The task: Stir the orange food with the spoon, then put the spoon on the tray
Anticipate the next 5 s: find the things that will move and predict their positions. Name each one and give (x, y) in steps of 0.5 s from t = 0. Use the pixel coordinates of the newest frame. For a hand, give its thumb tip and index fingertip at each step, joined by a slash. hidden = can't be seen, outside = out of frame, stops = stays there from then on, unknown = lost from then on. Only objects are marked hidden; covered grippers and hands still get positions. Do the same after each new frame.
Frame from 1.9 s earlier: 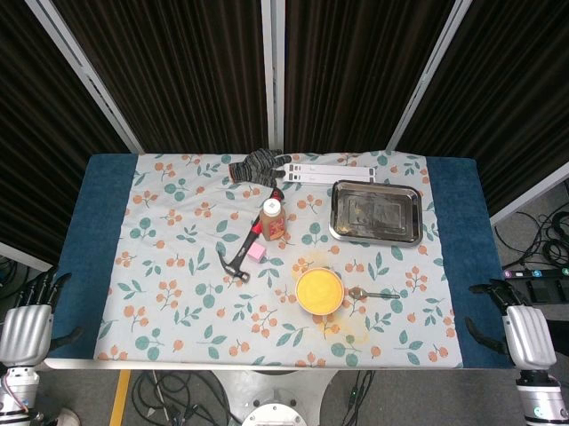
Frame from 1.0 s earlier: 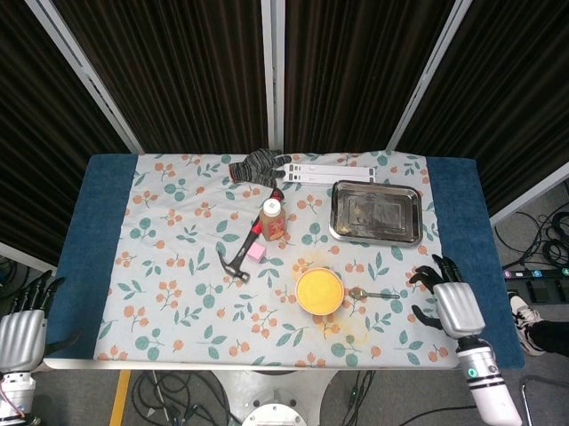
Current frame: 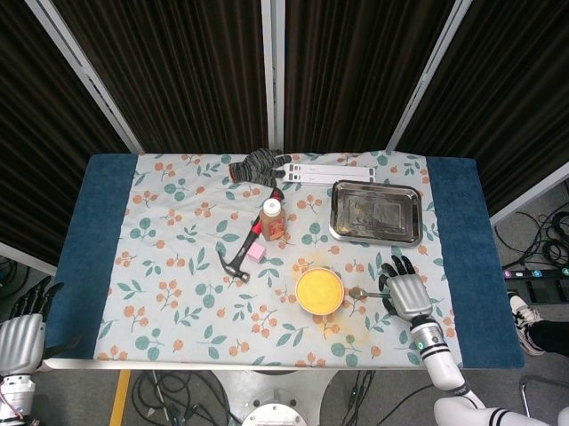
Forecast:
metal spoon: (372, 295) (372, 294) (373, 291) (345, 283) (324, 279) stops
left robot hand: (79, 337)/(63, 283) (78, 338)/(62, 284) (78, 338)/(62, 283) (75, 341)/(58, 286) (73, 343)/(55, 287) (72, 343)/(55, 287) (72, 343)/(54, 288) stops
right robot hand: (384, 298)/(381, 289) (382, 297)/(378, 290) (384, 288)/(380, 283) (356, 278)/(351, 274) (338, 274)/(325, 257) (343, 273)/(329, 252) (340, 275)/(328, 259) (337, 276)/(326, 261) (334, 276)/(323, 262) (331, 276)/(321, 261) (330, 274)/(319, 259)

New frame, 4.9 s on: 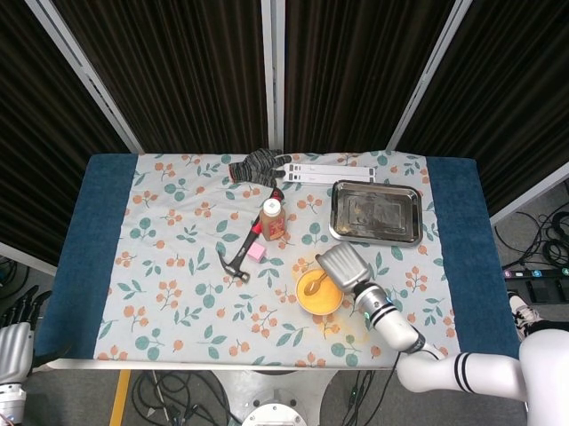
metal spoon: (321, 280) (333, 272) hidden (323, 284) hidden hidden hidden (325, 281) (325, 280) (322, 284) hidden
right robot hand: (330, 275)/(318, 260) (332, 269)/(320, 255) (318, 276)/(308, 264) (317, 277)/(306, 264) (319, 276)/(309, 263) (314, 279)/(304, 267) (317, 280)/(306, 267) (328, 277)/(317, 263) (329, 276)/(318, 262) (321, 278)/(309, 265) (312, 279)/(301, 268)

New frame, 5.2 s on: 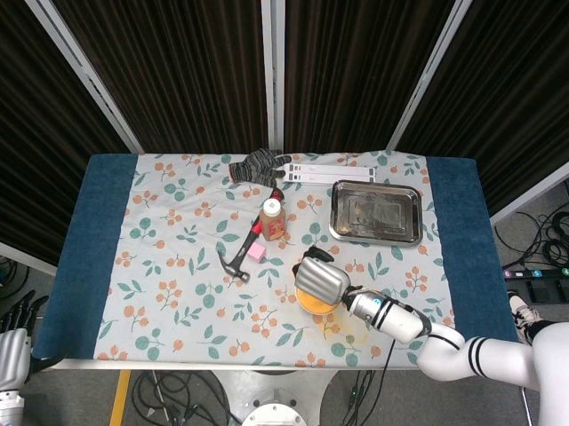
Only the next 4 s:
metal spoon: hidden hidden hidden hidden hidden (339, 253) (361, 230) (370, 220) (372, 218)
right robot hand: (306, 281)/(294, 270) (312, 274)/(302, 264) (307, 277)/(297, 267) (317, 272)/(308, 261) (321, 272)/(311, 260) (342, 251)/(333, 237) (373, 227)/(366, 210) (381, 224)/(377, 204) (382, 229)/(379, 203)

